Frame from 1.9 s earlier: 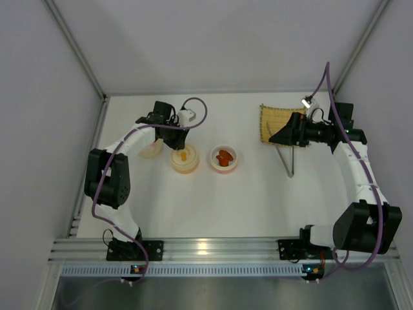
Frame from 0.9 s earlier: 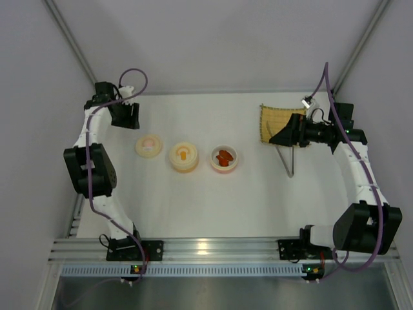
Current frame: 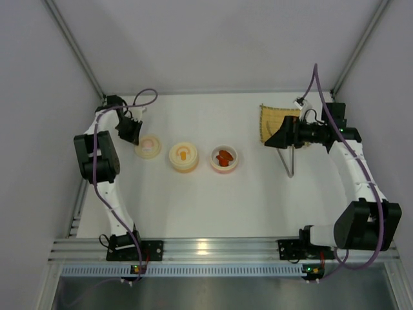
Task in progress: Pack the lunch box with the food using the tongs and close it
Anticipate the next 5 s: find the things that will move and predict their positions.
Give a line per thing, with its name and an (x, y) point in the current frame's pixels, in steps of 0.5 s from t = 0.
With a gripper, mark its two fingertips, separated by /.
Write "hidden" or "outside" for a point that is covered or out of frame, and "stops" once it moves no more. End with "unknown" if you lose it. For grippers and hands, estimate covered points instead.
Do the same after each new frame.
cream lid with pink tab: (148, 147) (146, 185) (175, 203) (196, 198) (216, 190) (219, 191) (220, 192) (224, 195) stops
robot's left gripper: (136, 144)/(138, 145) (138, 174)/(139, 175) (168, 193)/(168, 194) (193, 186)/(194, 187) (204, 183)/(205, 183) (207, 183)/(208, 184) (209, 184)/(210, 184) (214, 187)/(215, 187) stops
robot's right gripper: (265, 143)/(276, 142) (258, 155)/(271, 145) (242, 180)/(247, 159) (237, 180)/(243, 164) (228, 183)/(234, 177) (226, 181)/(231, 177) (224, 180)/(230, 177) (229, 184)/(235, 179) (228, 189)/(234, 185) (225, 189)/(231, 186) (224, 189)/(229, 186)

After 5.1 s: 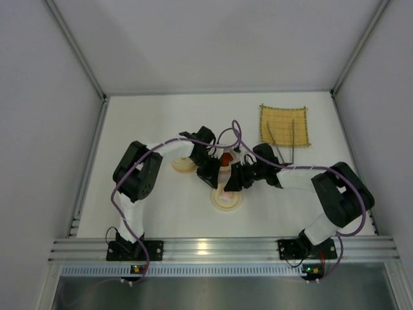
cream lid with pink tab: (226, 197) (226, 197) (227, 197) (227, 198) (227, 198) (228, 198) (228, 198) (228, 197) (230, 195) (238, 193) (234, 141)
robot's left gripper: (216, 188)/(217, 188) (216, 188)/(217, 188) (216, 189)/(217, 190) (216, 189)/(217, 190) (216, 188)/(219, 189) (215, 187)/(222, 190) (214, 187)/(221, 191) (214, 187)/(220, 190) (206, 180)/(218, 188) (190, 154)/(204, 161) (173, 147)/(187, 153)
robot's right gripper: (224, 189)/(229, 186) (224, 190)/(228, 188) (223, 194)/(226, 192) (227, 195)/(231, 190) (228, 191)/(235, 180) (227, 205)/(230, 190) (228, 202)/(230, 190) (225, 199)/(225, 193) (226, 192)/(226, 192) (236, 191)/(236, 190) (231, 136)/(231, 136)

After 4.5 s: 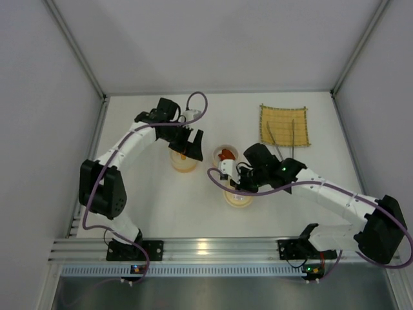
cream lid with pink tab: (239, 193) (234, 137) (228, 150) (227, 151) (228, 154) stops
robot's left gripper: (188, 153)/(203, 159) (172, 148)/(186, 153) (165, 148)/(177, 149) (168, 148)/(178, 148) stops
robot's right gripper: (236, 189)/(236, 189) (231, 134)/(231, 133) (226, 147)/(226, 146) (224, 147)/(223, 147) (225, 151)/(225, 150) stops

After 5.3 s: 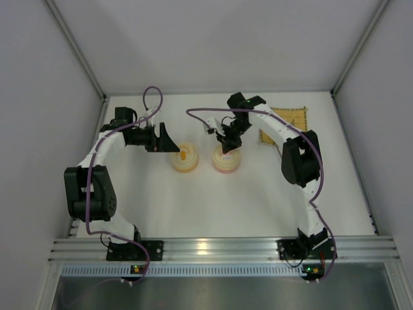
cream lid with pink tab: (226, 156) (226, 160) (225, 163) (225, 166) stops
pink bowl with red food: (226, 160) (225, 163) (225, 166) (225, 169) (225, 173) stops
robot's left gripper: (170, 150)/(179, 149) (170, 150)/(179, 149) (169, 150)/(179, 150) (164, 151)/(176, 151) (160, 146)/(172, 148) (160, 146)/(172, 148) (160, 147)/(172, 149) (161, 147)/(172, 149) (160, 147)/(172, 149) (160, 143)/(172, 145) (160, 140)/(172, 142)
robot's right gripper: (223, 153)/(223, 153) (223, 154)/(223, 154) (220, 156)/(220, 156) (224, 162)/(224, 162) (223, 164)/(224, 163) (222, 166)/(227, 163) (228, 153)/(232, 151) (224, 160)/(224, 160) (225, 168)/(225, 168) (227, 165)/(228, 165) (227, 164)/(230, 162)

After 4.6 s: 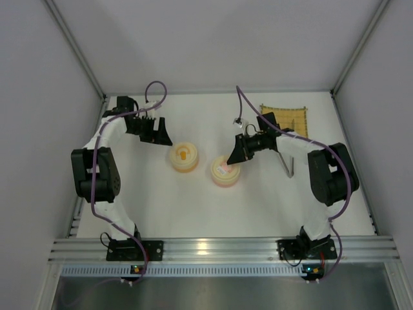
cream lid with pink tab: (225, 169) (225, 169) (225, 169) (225, 169) (225, 169) (225, 170) (224, 180) (225, 194) (227, 196) stops
pink bowl with red food: (225, 173) (225, 173) (225, 173) (225, 173) (225, 173) (225, 174) (224, 184) (225, 198) (227, 200) stops
lidded yellow container with orange tab: (184, 158) (184, 158) (184, 158) (185, 158) (186, 163) (189, 172) (193, 186) (195, 193) stops
robot's left gripper: (160, 142)/(172, 144) (160, 136)/(172, 138) (169, 144)/(180, 147) (177, 147)/(186, 151) (180, 153)/(187, 156) (182, 161)/(188, 164) (188, 179)/(193, 183) (189, 181)/(195, 185) (191, 183)/(198, 190) (182, 171)/(191, 178) (163, 142)/(178, 149)
robot's right gripper: (227, 163)/(228, 162) (227, 155)/(229, 153) (228, 145)/(234, 141) (228, 154)/(236, 149) (229, 166)/(238, 160) (227, 172)/(235, 166) (230, 184)/(235, 178) (234, 197)/(238, 190) (235, 201)/(240, 193) (234, 178)/(240, 166) (252, 151)/(265, 144)

